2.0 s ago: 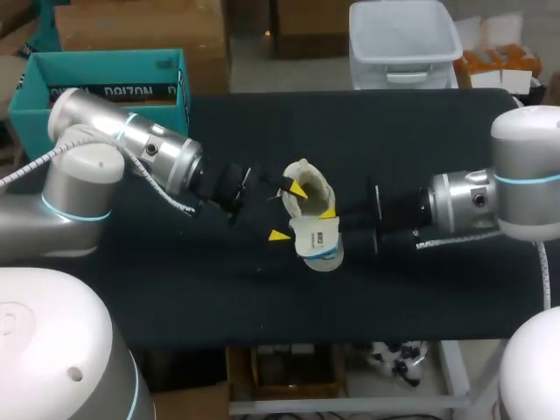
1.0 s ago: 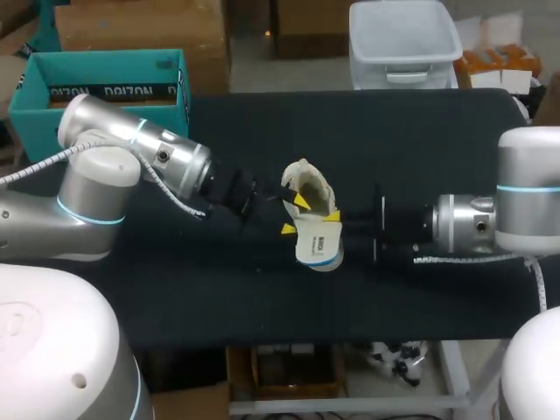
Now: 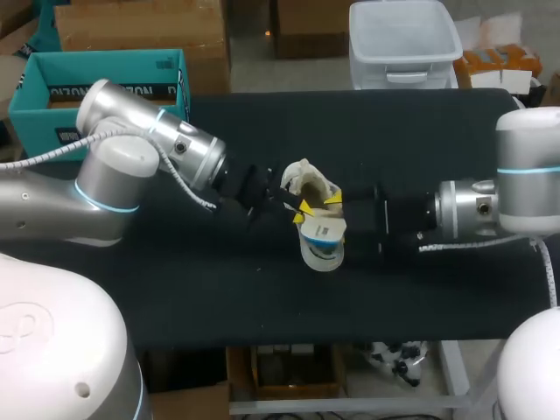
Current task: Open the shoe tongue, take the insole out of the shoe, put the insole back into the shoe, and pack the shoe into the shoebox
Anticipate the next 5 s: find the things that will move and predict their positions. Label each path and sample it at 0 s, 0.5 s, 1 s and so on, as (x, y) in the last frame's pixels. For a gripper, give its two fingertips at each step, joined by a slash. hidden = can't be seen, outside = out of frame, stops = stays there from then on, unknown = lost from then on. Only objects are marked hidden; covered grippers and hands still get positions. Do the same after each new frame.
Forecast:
right gripper: (324, 203)/(327, 223) (325, 206)/(329, 228) (327, 210)/(331, 232) (328, 213)/(333, 237) (324, 219)/(326, 231) (321, 218)/(322, 226) (318, 219)/(320, 226) (316, 216)/(319, 232) (314, 215)/(318, 237) (318, 221)/(318, 230) (318, 216)/(320, 224)

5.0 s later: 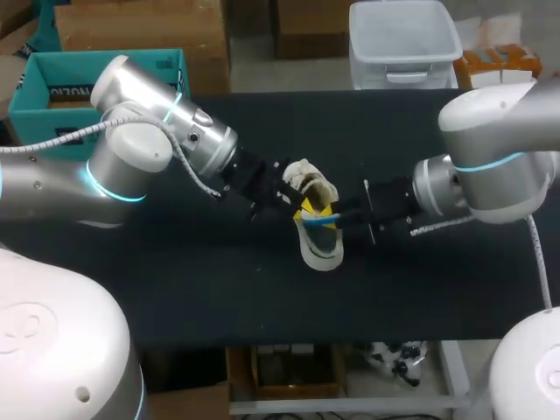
right gripper: (318, 216)/(320, 224) (318, 217)/(321, 225) (319, 218)/(322, 225) (321, 221)/(323, 229) (324, 225)/(325, 232) (323, 223)/(325, 230) (320, 220)/(323, 227) (321, 218)/(324, 228) (318, 218)/(324, 240) (328, 226)/(330, 237) (328, 225)/(330, 233)

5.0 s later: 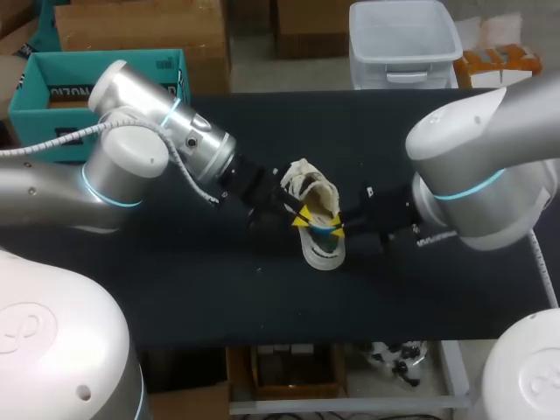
left gripper: (313, 221)/(309, 226) (315, 217)/(311, 221) (307, 192)/(293, 211) (300, 168)/(275, 201) (295, 162)/(269, 197) (289, 159)/(264, 194) (276, 152)/(256, 184) (262, 144)/(248, 174) (260, 155)/(255, 184) (258, 165)/(263, 194) (270, 183)/(266, 203)
right gripper: (328, 225)/(330, 233) (328, 221)/(331, 228) (329, 227)/(332, 234) (330, 233)/(334, 240) (326, 229)/(332, 240) (322, 225)/(329, 239) (321, 230)/(326, 241) (319, 234)/(323, 242) (339, 218)/(352, 230) (359, 202)/(382, 217) (370, 196)/(401, 208)

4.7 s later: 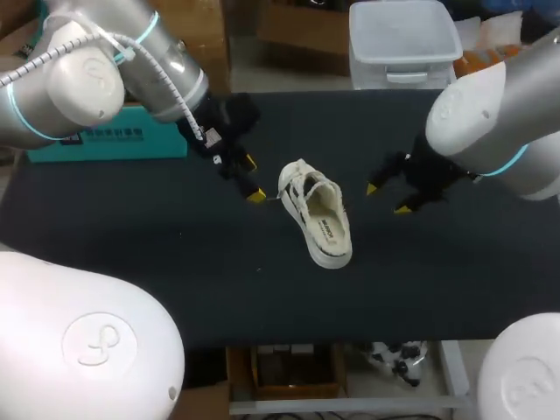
black and white canvas sneaker: (316, 213) (316, 213) (316, 213) (316, 213) (315, 212) (312, 210) (310, 208) (276, 177) (222, 128) (168, 78) (111, 48)
white insole with blue heel: (319, 218) (319, 218) (319, 218) (319, 218) (318, 217) (315, 216) (312, 214) (276, 185) (219, 138) (162, 90) (104, 60)
left gripper: (257, 169)/(266, 198) (278, 193)/(266, 207) (300, 217)/(265, 217) (314, 221)/(276, 219) (317, 213)/(289, 215) (310, 208)/(291, 209) (303, 203)/(293, 203) (265, 166)/(259, 166) (208, 106)/(201, 107) (150, 47)/(144, 49) (91, 18)/(85, 21)
right gripper: (367, 195)/(394, 212) (372, 196)/(406, 206) (377, 197)/(419, 199) (392, 196)/(433, 190) (406, 197)/(438, 187) (408, 205)/(425, 196) (410, 213)/(413, 206) (411, 216)/(408, 210) stops

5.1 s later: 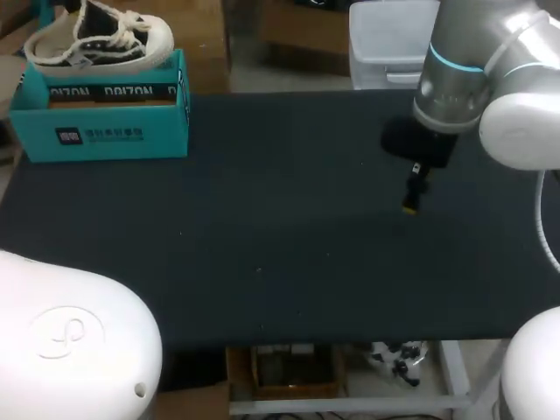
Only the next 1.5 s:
black and white canvas sneaker: (99, 43) (96, 67) (103, 87) (110, 107)
white insole with blue heel: (93, 54) (91, 77) hidden hidden
left gripper: (80, 14)/(74, 17) (82, 40)/(76, 43) (97, 65)/(91, 67) (111, 89)/(105, 92)

